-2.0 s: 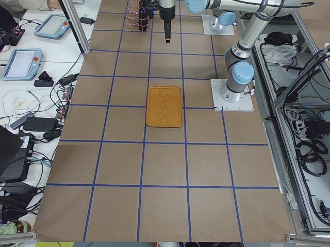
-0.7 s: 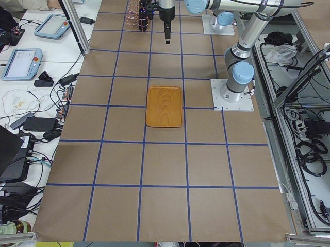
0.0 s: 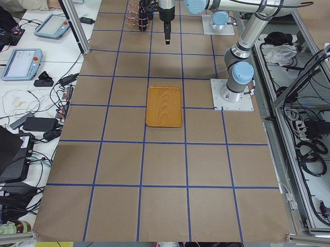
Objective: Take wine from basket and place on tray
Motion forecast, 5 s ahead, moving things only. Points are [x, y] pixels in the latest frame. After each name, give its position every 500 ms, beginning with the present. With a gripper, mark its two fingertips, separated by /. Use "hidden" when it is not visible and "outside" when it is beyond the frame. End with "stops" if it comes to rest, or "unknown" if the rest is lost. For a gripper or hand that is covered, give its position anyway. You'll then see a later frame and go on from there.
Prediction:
dark wine bottle: [143, 12] [143, 12] [143, 12] [143, 12] [143, 12] [144, 9] [144, 4] hidden hidden hidden [167, 37]
robot's right gripper: outside outside outside outside outside outside outside outside outside outside [171, 26]/[172, 23]

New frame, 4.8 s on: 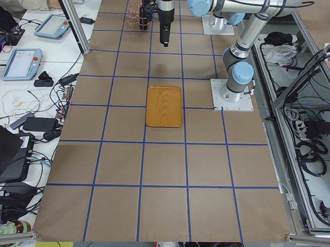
dark wine bottle: [164, 31] [170, 42] [174, 50] [175, 51] [176, 52] stops
robot's left gripper: [166, 47]/[166, 36] [166, 48]/[165, 38] [167, 50]/[166, 39] [168, 52]/[167, 42] [168, 52]/[167, 42] [169, 51]/[167, 42] [169, 50]/[168, 40] [172, 38]/[173, 28] [176, 35]/[179, 26] [176, 37]/[179, 28] [175, 41]/[177, 32]
robot's right gripper: [168, 14]/[169, 11] [174, 32]/[176, 30] [177, 36]/[178, 34] [178, 38]/[179, 35] [178, 39]/[180, 37] [178, 40]/[180, 37] [168, 26]/[170, 17] outside outside stops

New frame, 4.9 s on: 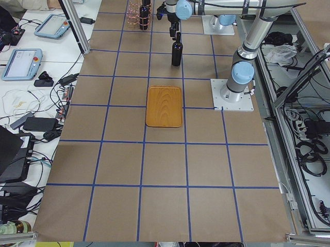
robot's left gripper: [175, 40]/[177, 31] [175, 43]/[177, 36] [175, 43]/[177, 38] [175, 43]/[177, 38] [177, 42]/[178, 40] [177, 40]/[177, 40] [175, 42]/[177, 34] [177, 43]/[179, 35] [178, 42]/[180, 37] [178, 41]/[179, 38] [174, 38]/[175, 35]

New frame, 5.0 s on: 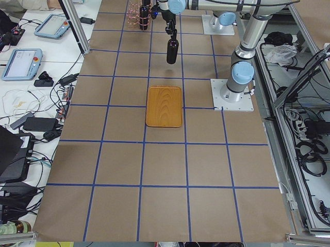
dark wine bottle: [172, 50] [166, 66] [160, 82] [158, 92] [161, 94] [163, 96] [165, 97] stops
robot's left gripper: [173, 39]/[174, 35] [161, 54]/[162, 50] [157, 72]/[159, 68] [155, 82]/[157, 78] [159, 83]/[161, 79] [160, 87]/[162, 82] [159, 85]/[162, 75] [152, 71]/[154, 59] [149, 49]/[150, 39] [151, 39]/[153, 28] [152, 38]/[154, 28]

